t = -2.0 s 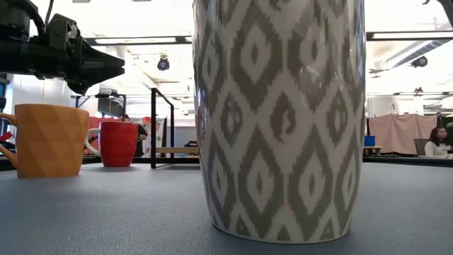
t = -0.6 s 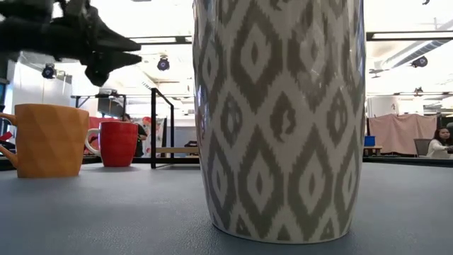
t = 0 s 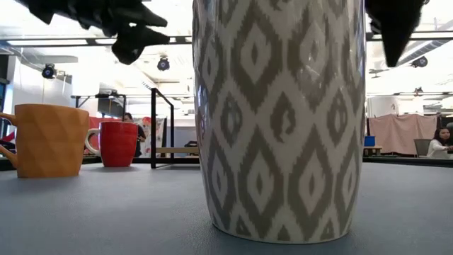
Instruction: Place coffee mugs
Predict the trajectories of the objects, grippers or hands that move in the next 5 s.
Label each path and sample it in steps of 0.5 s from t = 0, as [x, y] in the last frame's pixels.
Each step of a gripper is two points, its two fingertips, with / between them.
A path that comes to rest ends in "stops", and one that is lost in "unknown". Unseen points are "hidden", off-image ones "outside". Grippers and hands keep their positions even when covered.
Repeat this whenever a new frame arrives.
robot's left gripper: [169, 37]/[166, 24] [193, 53]/[193, 41] [201, 35]/[201, 20] [201, 32]/[202, 17] [201, 33]/[202, 18] [200, 35]/[200, 20] [199, 34]/[200, 19] [196, 34]/[196, 18] stops
robot's right gripper: [393, 65]/[393, 67] [443, 63]/[433, 70] outside outside outside outside outside [338, 82]/[338, 82] [304, 87]/[304, 87] [300, 108]/[300, 108] [305, 113]/[305, 113]

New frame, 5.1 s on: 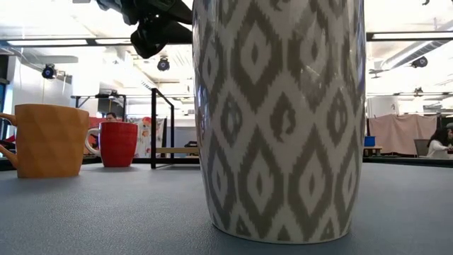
red mug with white handle: [115, 144] [115, 144] [115, 144] [115, 144] [115, 144] [115, 144] [115, 144] [115, 144] [115, 144] [114, 127] [120, 98]
robot's left gripper: [195, 37]/[194, 22] [195, 37]/[194, 22] [195, 37]/[194, 22] [192, 43]/[191, 29] [178, 78]/[180, 71] [177, 91]/[181, 86] [121, 99]/[125, 100] [114, 112]/[119, 115] [119, 127]/[123, 130] [121, 127]/[121, 127] [135, 85]/[135, 85]
robot's right gripper: [305, 113]/[305, 113] [305, 113]/[306, 112] [300, 105]/[301, 105] [286, 86]/[287, 87] [289, 85]/[290, 87] [296, 87]/[296, 89] stops

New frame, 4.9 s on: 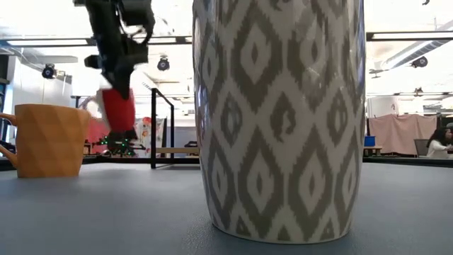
red mug with white handle: [113, 110] [149, 69] [175, 84] [192, 101] [194, 117] [189, 125] [186, 128] [186, 129] [189, 129] stops
robot's left gripper: [128, 97]/[128, 97] [160, 58]/[160, 58] [189, 67]/[190, 67] [202, 86]/[202, 86] [203, 106]/[204, 106] [197, 113]/[197, 113] [195, 114]/[197, 114] [197, 119]/[198, 119] [200, 117]/[202, 117] [204, 105]/[205, 105] [203, 80]/[204, 77]
robot's right gripper: [298, 88]/[298, 90] [299, 89]/[300, 90] [300, 89]/[301, 91] [310, 100]/[310, 101] [316, 103]/[315, 104] [315, 93]/[315, 94] stops

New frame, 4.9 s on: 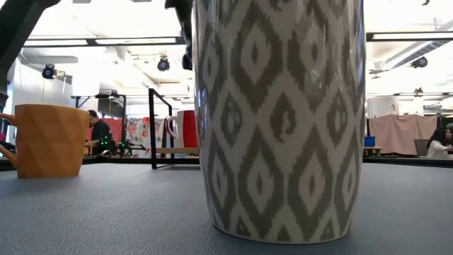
orange faceted mug: [46, 140] [46, 140] [46, 141] [45, 141] [60, 133] [106, 108] [185, 67] [190, 95] [187, 111] [180, 115] [177, 125]
robot's left gripper: [211, 84]/[213, 82] [137, 65]/[138, 63] [77, 90]/[79, 88] [71, 108]/[73, 107] [70, 130]/[70, 130] [125, 82]/[125, 81] [192, 51]/[192, 50] [198, 89]/[198, 89] [194, 100]/[194, 100] [183, 106]/[183, 106] [179, 118]/[179, 118]
robot's right gripper: [316, 92]/[315, 93] [316, 92]/[316, 94] [310, 92]/[310, 93] [310, 92]/[310, 93] [309, 92]/[309, 93] [306, 92]/[306, 93] stops

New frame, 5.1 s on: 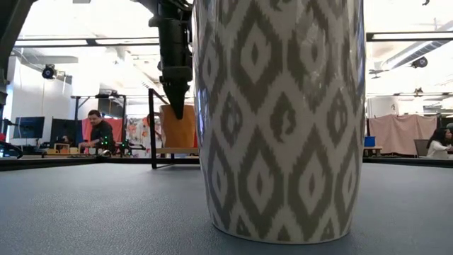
robot's left gripper: [179, 118]/[179, 118] [180, 116]/[181, 116] [180, 116]/[180, 116] [183, 111]/[184, 111] [195, 77]/[197, 75] [183, 37]/[183, 31] [149, 31]/[147, 26] [124, 26]/[118, 22] [109, 5]/outside stops
robot's right gripper: [305, 92]/[305, 93] [305, 92]/[305, 93] [306, 92]/[306, 93] [308, 92]/[308, 93] [308, 82]/[308, 84] [285, 83]/[286, 85] [255, 83]/[259, 90] [237, 98]/[244, 105] [232, 110]/[240, 116] [233, 129]/[240, 133] [245, 133]/[246, 134]

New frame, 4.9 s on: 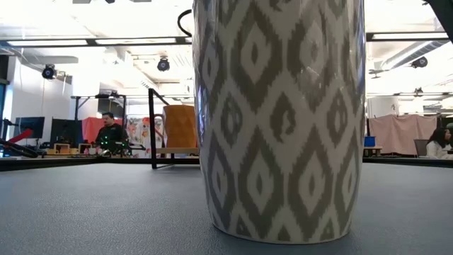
robot's left gripper: [109, 3]/outside [114, 0]/outside [114, 0]/outside [116, 0]/outside [116, 0]/outside [116, 0]/outside outside outside [122, 1]/outside [127, 6]/[126, 3] [130, 8]/[128, 6]
robot's right gripper: [242, 133]/[242, 134] [266, 128]/[265, 128] [270, 128]/[267, 128] [253, 106]/[249, 109] [262, 114]/[258, 116] [260, 122]/[259, 122] [262, 94]/[262, 94] [255, 91]/[255, 91] [263, 106]/[262, 106] [261, 111]/[261, 111] [263, 112]/[263, 112]

